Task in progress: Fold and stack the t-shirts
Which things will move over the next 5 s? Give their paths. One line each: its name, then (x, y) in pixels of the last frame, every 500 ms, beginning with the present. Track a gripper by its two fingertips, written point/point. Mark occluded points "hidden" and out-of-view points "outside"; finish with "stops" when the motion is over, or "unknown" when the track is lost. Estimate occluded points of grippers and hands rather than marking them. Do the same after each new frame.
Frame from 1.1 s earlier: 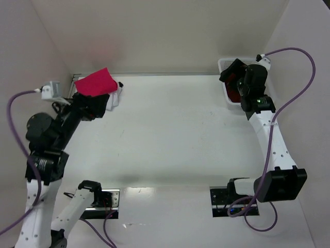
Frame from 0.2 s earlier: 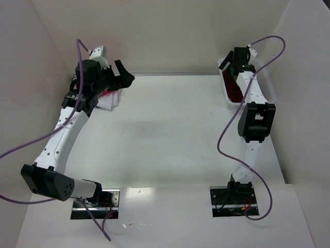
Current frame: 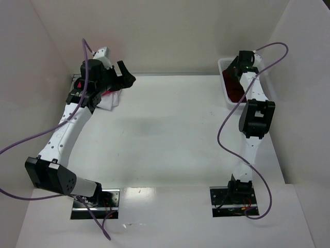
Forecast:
dark red t-shirt: (239, 86) (239, 86) (233, 78) (224, 69) (207, 71) (186, 100) (181, 113) (181, 136) (176, 146) stops
robot's left gripper: (119, 81)/(135, 78) (122, 84)/(137, 80) (124, 83)/(139, 80) (150, 89)/(162, 95) (158, 85)/(170, 94) (177, 98)/(177, 98) (152, 93)/(152, 93) (156, 101)/(156, 101) (144, 116)/(161, 116) (140, 135)/(154, 133) (137, 133)/(152, 132)
robot's right gripper: (230, 73)/(242, 83) (232, 82)/(242, 90) (235, 84)/(236, 84) (228, 45)/(229, 46) (201, 66)/(203, 67) (194, 83)/(195, 84) (191, 92)/(192, 92) (192, 113)/(196, 114) (189, 121)/(202, 127) (179, 111)/(192, 115) (162, 119)/(176, 121)

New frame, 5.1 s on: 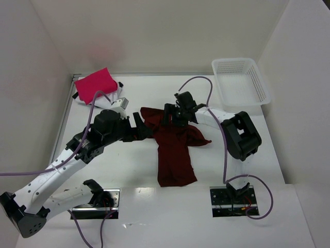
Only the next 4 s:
dark red t-shirt: (174, 145) (172, 137) (170, 129) (168, 127) (168, 127) (168, 127) (168, 127) (169, 123) (174, 114)
robot's left gripper: (137, 132)/(152, 131) (137, 132)/(152, 132) (145, 135)/(160, 137) (155, 129)/(172, 131) (163, 129)/(180, 128) (160, 134)/(174, 132) (164, 133)/(164, 133) (153, 123)/(153, 123) (142, 119)/(142, 119)
robot's right gripper: (161, 124)/(174, 126) (164, 121)/(164, 121) (156, 89)/(156, 89) (157, 93)/(157, 93) (157, 93)/(157, 93) (157, 95)/(157, 95) (157, 95)/(157, 95) (163, 89)/(163, 89) (195, 75)/(195, 75)

